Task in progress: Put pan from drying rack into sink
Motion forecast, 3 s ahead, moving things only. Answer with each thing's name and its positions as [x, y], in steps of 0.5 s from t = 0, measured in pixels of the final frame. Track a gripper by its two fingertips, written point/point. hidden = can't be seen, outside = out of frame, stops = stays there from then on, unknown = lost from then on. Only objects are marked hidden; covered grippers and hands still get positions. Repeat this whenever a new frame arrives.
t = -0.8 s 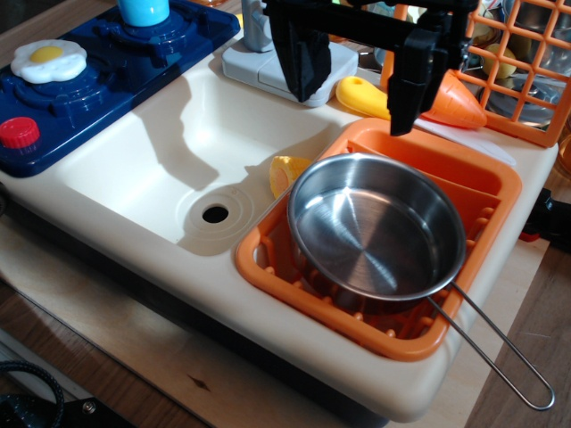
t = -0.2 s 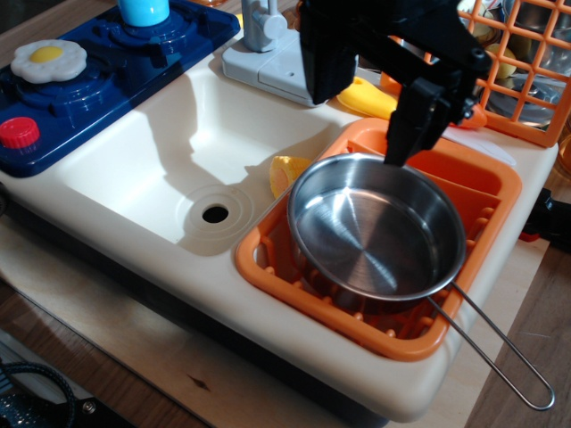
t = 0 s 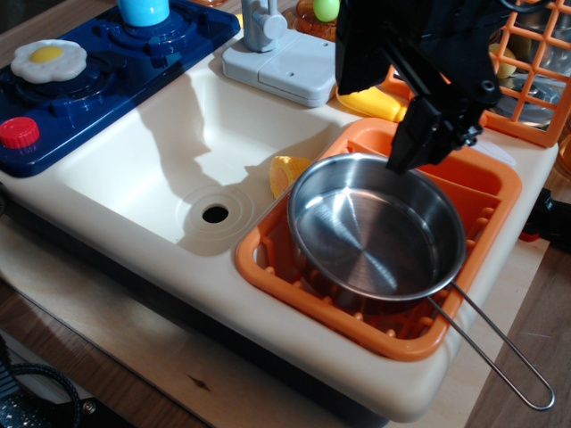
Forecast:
steel pan with wire handle: [378, 234] [378, 234] [378, 234] [378, 234] [376, 236] [363, 226] [351, 214]
black robot gripper: [344, 95]/[395, 171] [379, 93]/[387, 156] [374, 112]/[371, 175] [365, 138]/[361, 200] [361, 179]/[357, 216] [358, 181]/[356, 196] [357, 160]/[354, 173]

